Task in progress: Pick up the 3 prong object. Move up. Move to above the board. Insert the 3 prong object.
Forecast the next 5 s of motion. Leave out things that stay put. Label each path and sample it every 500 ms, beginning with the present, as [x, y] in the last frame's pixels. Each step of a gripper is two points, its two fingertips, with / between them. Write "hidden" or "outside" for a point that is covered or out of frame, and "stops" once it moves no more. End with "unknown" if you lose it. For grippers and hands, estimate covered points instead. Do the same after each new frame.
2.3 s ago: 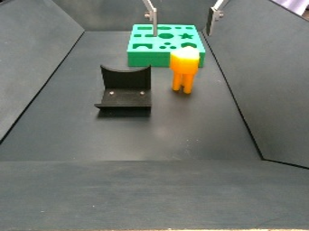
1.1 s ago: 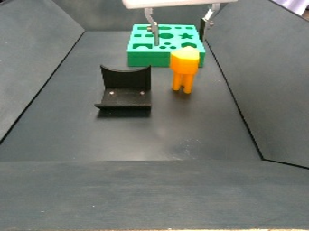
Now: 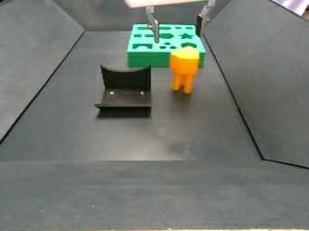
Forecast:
gripper: [159, 41]/[195, 36] [158, 44]/[194, 38] [155, 48]/[190, 43] [151, 45]/[186, 40] [158, 47]/[189, 40] [164, 53]/[193, 44] [168, 58]/[195, 49] [169, 66]/[195, 55] [169, 72]/[194, 61] [176, 67]/[187, 62] [174, 64]/[185, 59]

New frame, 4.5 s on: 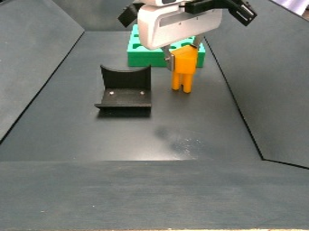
orange three-prong peg: [184, 67] [182, 64] [182, 56] [188, 40] [199, 16] hidden hidden hidden hidden hidden hidden
gripper: [176, 67]/[187, 62] [174, 64]/[185, 59] [173, 60]/[184, 56] [176, 42]/[187, 38] [190, 15]/[203, 12] outside outside outside outside outside outside

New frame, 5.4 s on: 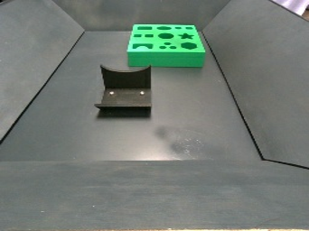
orange three-prong peg: hidden hidden hidden hidden [165, 0] [164, 7] [162, 13] [162, 18] [163, 22] [164, 24] [165, 25]
gripper: outside outside outside outside outside outside/[170, 0] [159, 7]/[170, 9] [159, 13]/[167, 16] [161, 16]/[168, 20] [162, 18]/[169, 21] [163, 19]/[170, 23]

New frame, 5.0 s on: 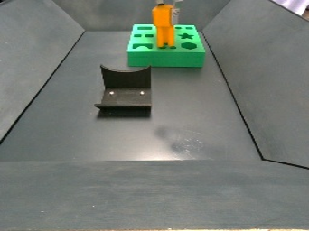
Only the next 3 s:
orange three-prong peg: [165, 25] [166, 27] [168, 27] [168, 27] [167, 30] [167, 39] [167, 44]
gripper: [163, 19]/[170, 23] [164, 21]/[171, 25] [167, 22]/[174, 25] [167, 22]/[174, 25] [165, 27]/[172, 30] [166, 37]/[173, 41] [164, 41]/[172, 46]

